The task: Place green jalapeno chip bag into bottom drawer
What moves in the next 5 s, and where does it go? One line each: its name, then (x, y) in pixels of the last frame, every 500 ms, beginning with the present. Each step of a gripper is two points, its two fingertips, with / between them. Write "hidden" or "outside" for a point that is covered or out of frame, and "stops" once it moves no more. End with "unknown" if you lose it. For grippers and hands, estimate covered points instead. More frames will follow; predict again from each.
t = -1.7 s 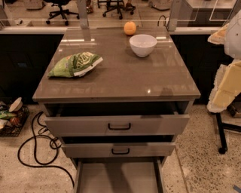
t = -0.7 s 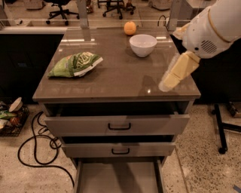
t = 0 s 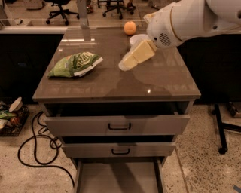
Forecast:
green jalapeno chip bag: (75, 65) (75, 65) (75, 65) (75, 65) (75, 65) (75, 65) (72, 64) (69, 63) (68, 63) stops
robot gripper: (122, 67)/(145, 17) (120, 62)/(146, 11) (114, 57)/(139, 8) (104, 55)/(126, 10) (92, 58)/(110, 18) (77, 66)/(95, 33) (69, 67)/(81, 46) (67, 65)/(72, 54) (67, 63)/(71, 56) stops

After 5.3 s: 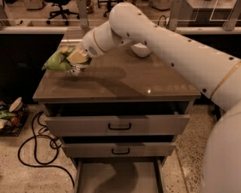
green jalapeno chip bag: (67, 60) (72, 60) (83, 69) (103, 87) (119, 112) (127, 126) (131, 134) (142, 158) (149, 180) (148, 177) (144, 180)
robot gripper: (67, 59)/(70, 54) (71, 59)/(75, 54) (81, 68)/(85, 62) (104, 87)/(109, 76) (124, 112)/(130, 101) (131, 129)/(137, 117) (134, 136)/(139, 125) (146, 160)/(150, 150) (153, 182)/(156, 173) (151, 180)/(155, 171) (146, 183)/(149, 174)

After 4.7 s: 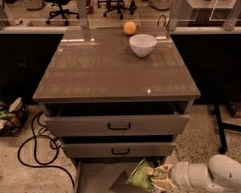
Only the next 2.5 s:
green jalapeno chip bag: (148, 176) (142, 182) (136, 188) (131, 191) (127, 191) (124, 191)
robot gripper: (151, 179)/(154, 170) (144, 185)/(147, 176) (137, 190)/(140, 183) (132, 191)/(134, 188) (129, 191)/(131, 190) (125, 191)/(127, 191)

